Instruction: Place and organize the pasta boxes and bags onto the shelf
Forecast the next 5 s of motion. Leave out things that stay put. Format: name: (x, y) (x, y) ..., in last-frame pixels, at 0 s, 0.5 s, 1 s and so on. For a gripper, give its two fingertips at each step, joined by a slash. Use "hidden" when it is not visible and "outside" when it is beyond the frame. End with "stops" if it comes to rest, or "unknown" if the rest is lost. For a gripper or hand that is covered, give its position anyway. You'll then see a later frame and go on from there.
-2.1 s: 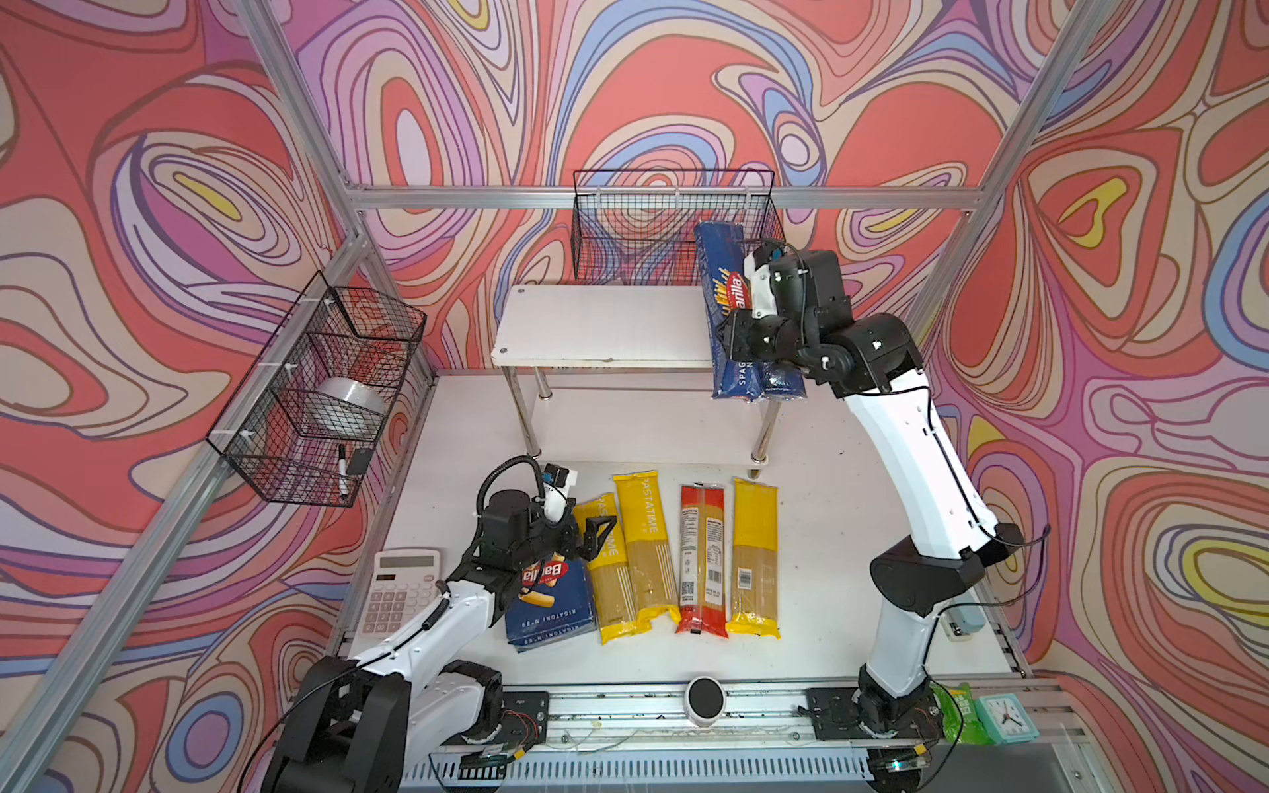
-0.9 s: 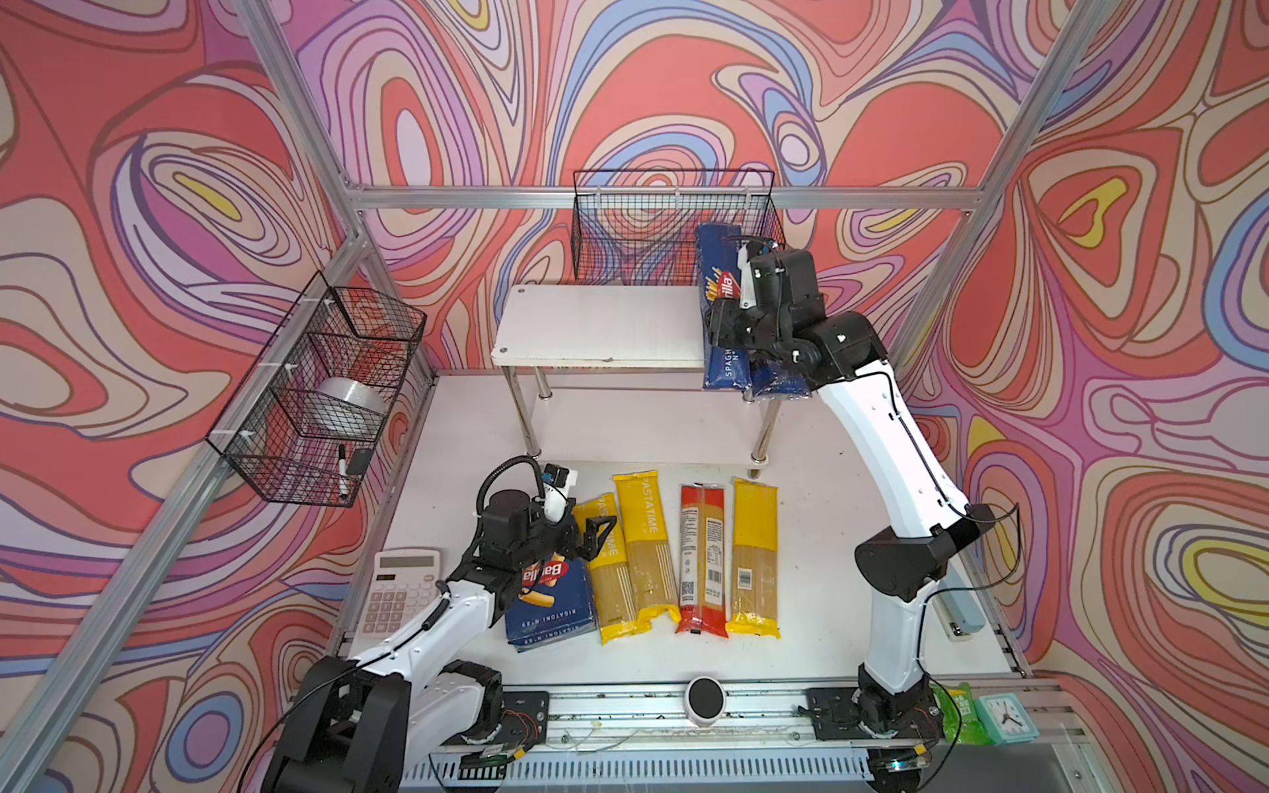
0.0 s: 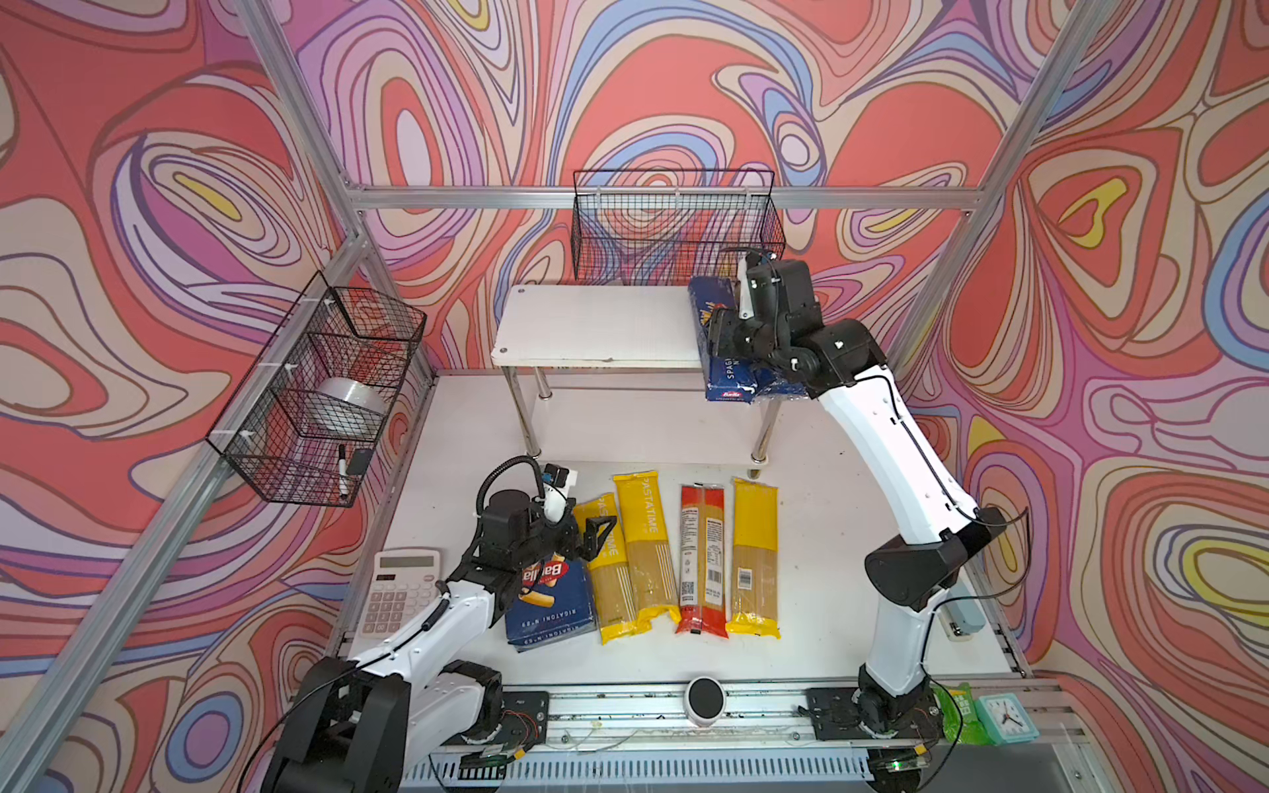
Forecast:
robot's left gripper: (577, 502)/(615, 520) (577, 501)/(615, 519) (576, 500)/(614, 519) (575, 499)/(614, 517) (575, 499)/(614, 517) (575, 499)/(614, 517) (575, 499)/(614, 517) (571, 497)/(610, 515) (535, 492)/(583, 502) (507, 512)/(560, 513) (497, 514)/(551, 518)
robot's right gripper: (707, 326)/(740, 329) (708, 314)/(741, 316) (737, 363)/(757, 357) (722, 431)/(724, 430) (733, 406)/(733, 406) (725, 397)/(725, 397) (720, 392)/(720, 392) (728, 401)/(739, 399) (749, 463)/(765, 459) (740, 507)/(763, 506) (710, 517)/(744, 516)

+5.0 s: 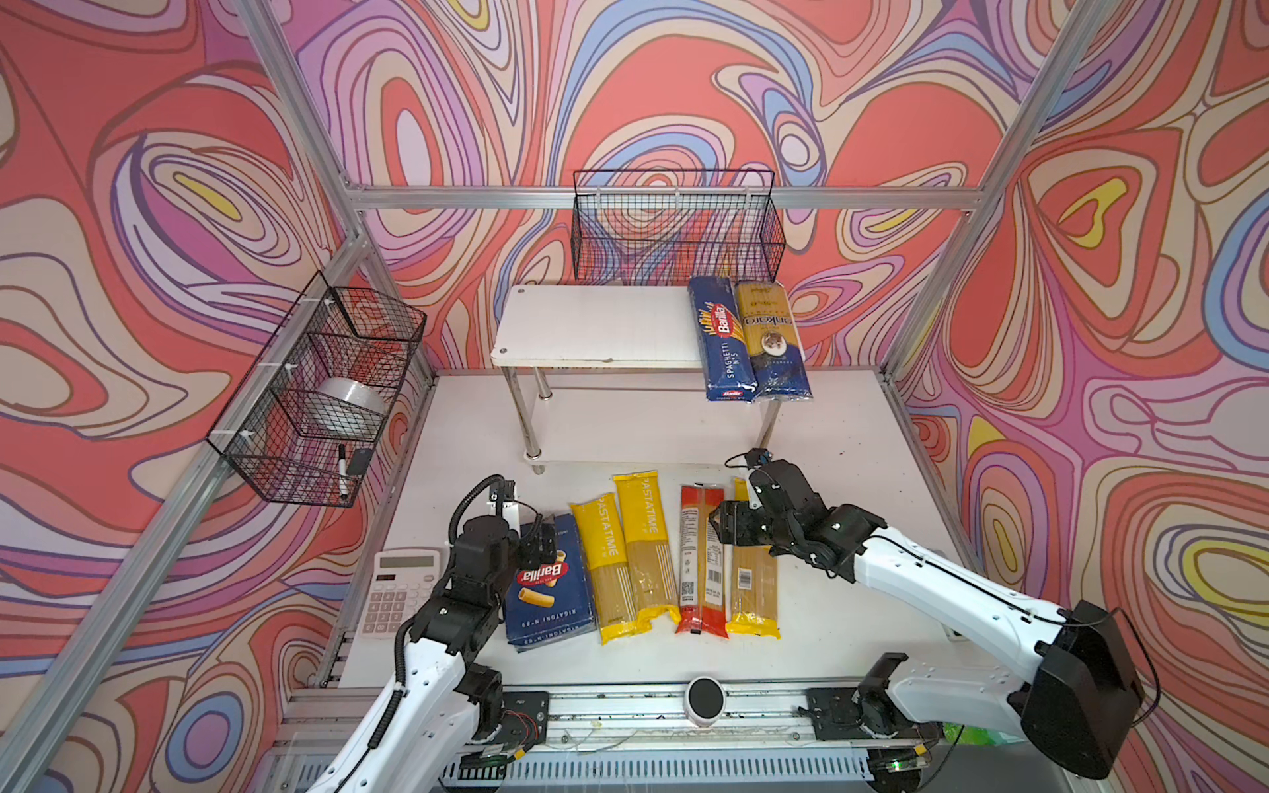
robot's right gripper: (711, 517)/(745, 516) (724, 522)/(762, 525) (738, 552)/(781, 559) (728, 559)/(771, 565) (733, 567)/(779, 573) (744, 568)/(791, 574) (746, 567)/(792, 570) (744, 570)/(790, 572) (749, 570)/(789, 572) (756, 570)/(785, 573) (762, 568)/(779, 571)

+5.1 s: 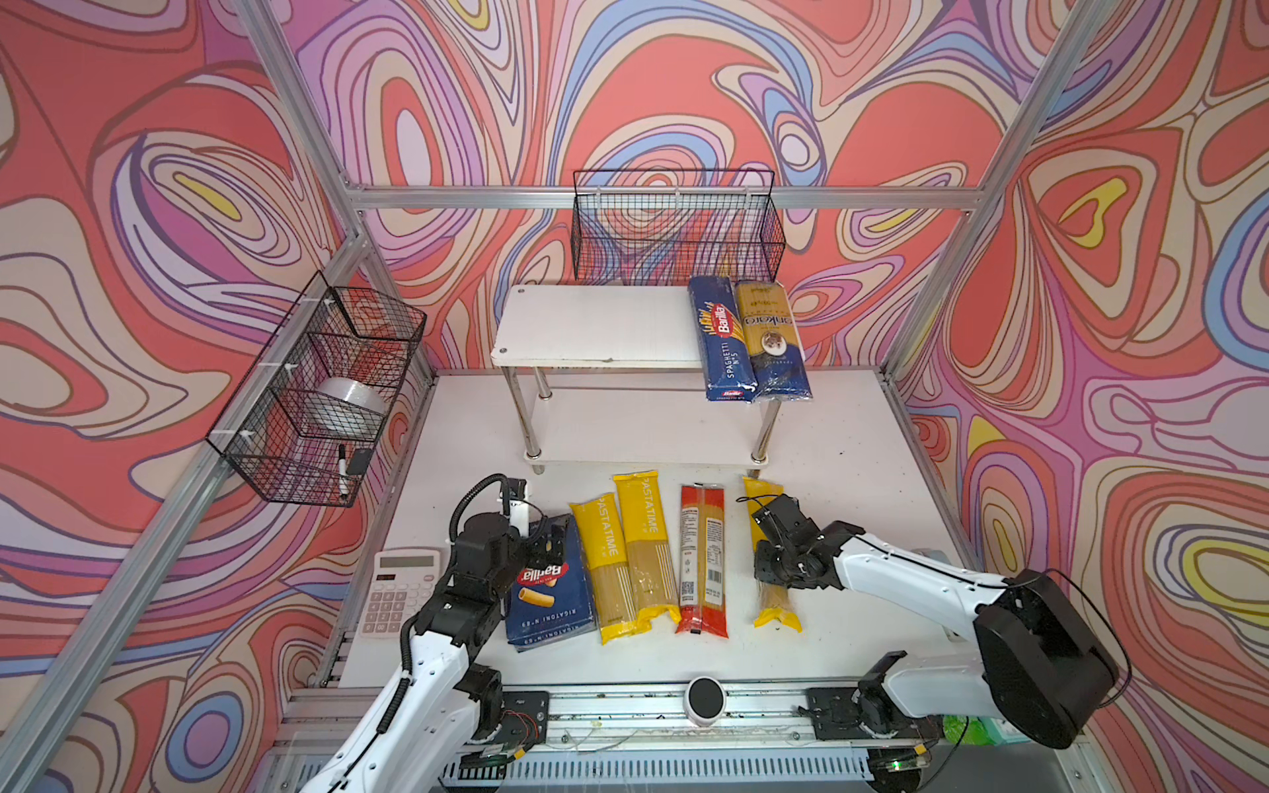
yellow spaghetti bag: (771, 555) (774, 561) (762, 558) (735, 541) (699, 522) (664, 504) (642, 474) (627, 428) (636, 385) (649, 346) (662, 326)
robot's right gripper: (763, 568)/(777, 570) (769, 573)/(781, 574) (754, 569)/(764, 569) (730, 560)/(740, 559) (697, 544)/(707, 542) (666, 520)/(676, 516) (645, 498)/(655, 494) (631, 444)/(641, 440) (626, 406)/(637, 402) (651, 369)/(662, 367) (664, 351)/(674, 349)

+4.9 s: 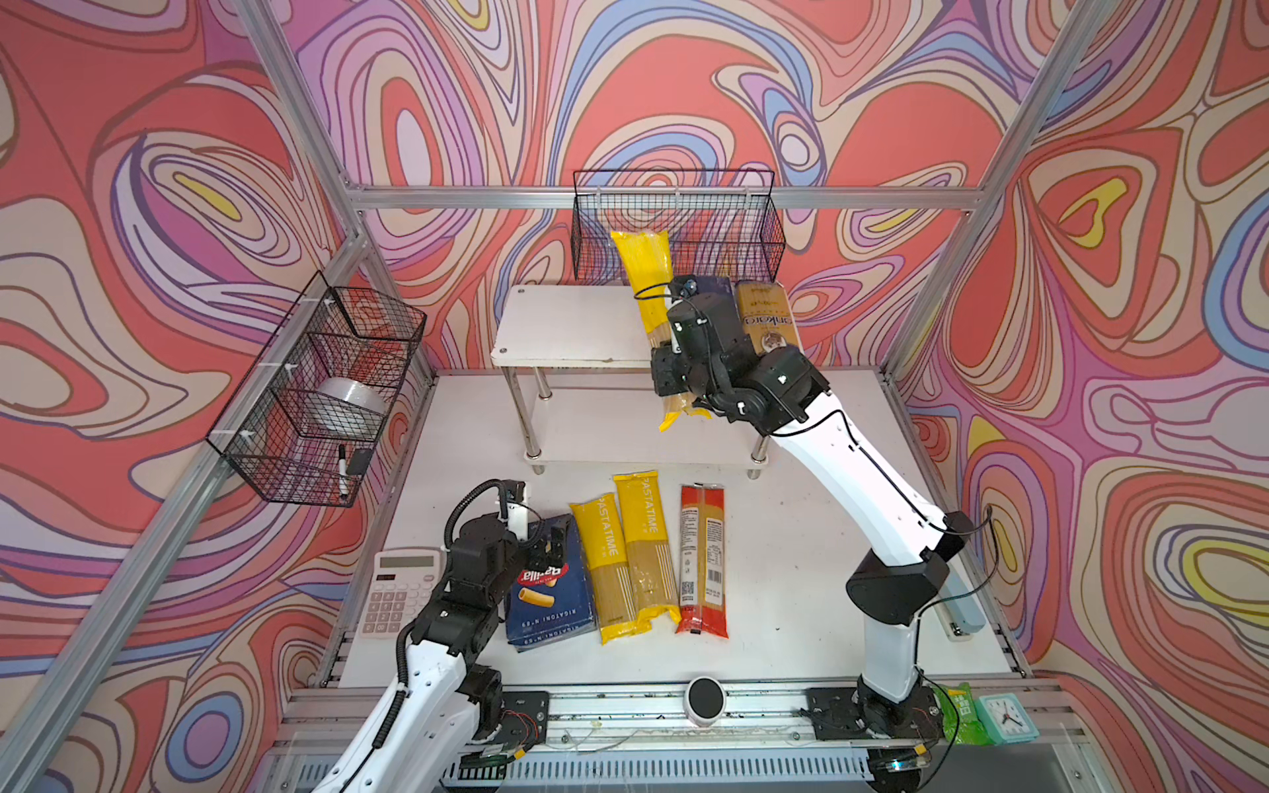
yellow spaghetti bag: (660, 327) (667, 322) (668, 323) (668, 325) (666, 335) (666, 355) stops
robot's right gripper: (662, 352)/(673, 350) (666, 347)/(677, 345) (664, 335)/(681, 335) (661, 330)/(679, 331) (658, 338)/(681, 340) (656, 328)/(681, 329) (670, 333)/(698, 330) (685, 408)/(703, 400) (695, 440)/(695, 440) (674, 430)/(674, 430) (658, 420)/(658, 420)

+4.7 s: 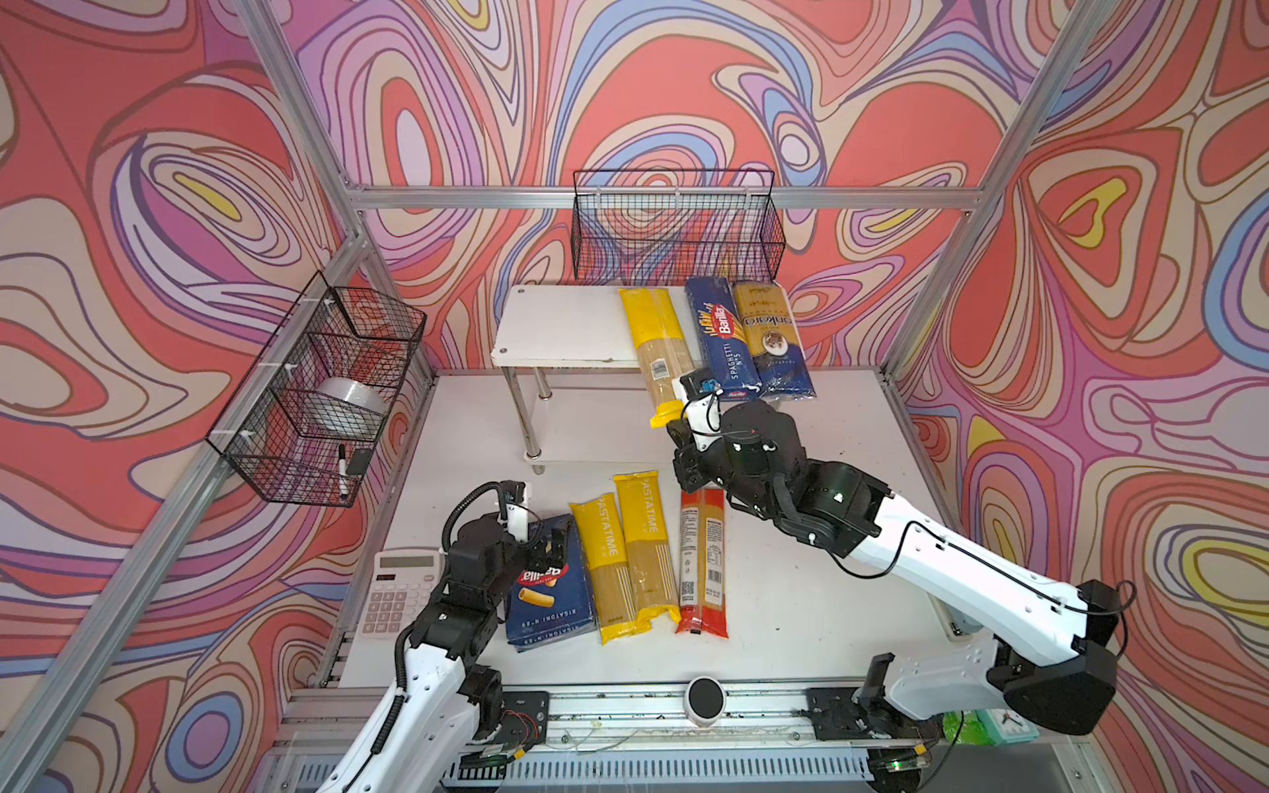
robot's left gripper: (519, 509)/(569, 519) (519, 509)/(569, 519) (519, 510)/(569, 519) (519, 511)/(569, 521) (518, 511)/(569, 520) (522, 513)/(571, 523) (555, 522)/(597, 539) stops
robot's right gripper: (669, 427)/(669, 427) (646, 417)/(646, 417) (635, 400)/(635, 400) (640, 400)/(642, 399) (645, 474)/(657, 464) (682, 545)/(716, 528) (684, 563)/(731, 555) (677, 570)/(725, 571) (688, 560)/(736, 562) (685, 563)/(732, 564) (678, 565)/(725, 566)

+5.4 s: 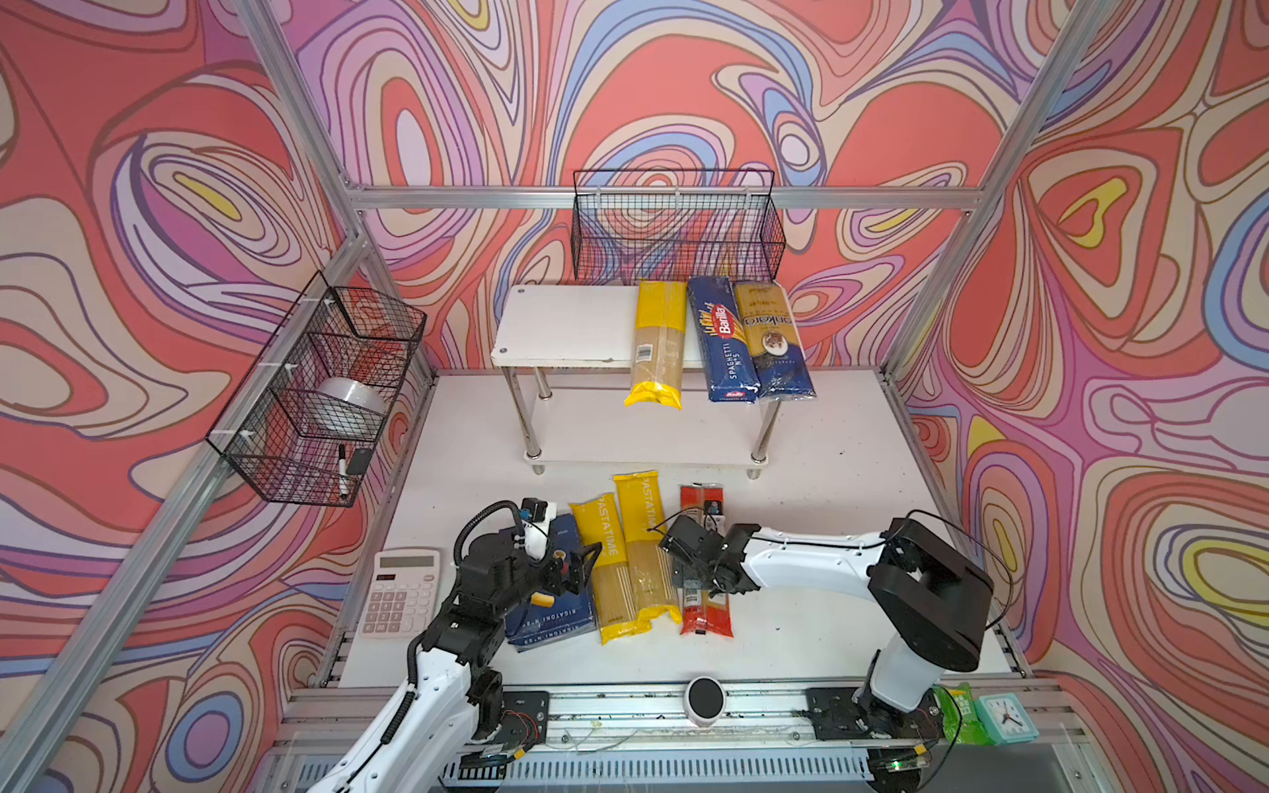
red spaghetti bag: (704, 559) (705, 559) (707, 559) (708, 558) (708, 556) (706, 555) (694, 542) (672, 525) (644, 504) (616, 483) (601, 472)
robot's left gripper: (558, 529)/(599, 546) (558, 529)/(599, 546) (558, 529)/(599, 546) (558, 529)/(599, 546) (558, 529)/(599, 546) (554, 527)/(596, 543) (523, 516)/(573, 526) stops
robot's right gripper: (683, 568)/(730, 570) (684, 567)/(728, 568) (690, 567)/(723, 568) (695, 567)/(718, 567) (699, 565)/(713, 565) (701, 566)/(713, 566) (685, 548)/(696, 547) (668, 537)/(678, 534) (643, 521)/(653, 517) (610, 495)/(620, 490) (586, 472)/(596, 467)

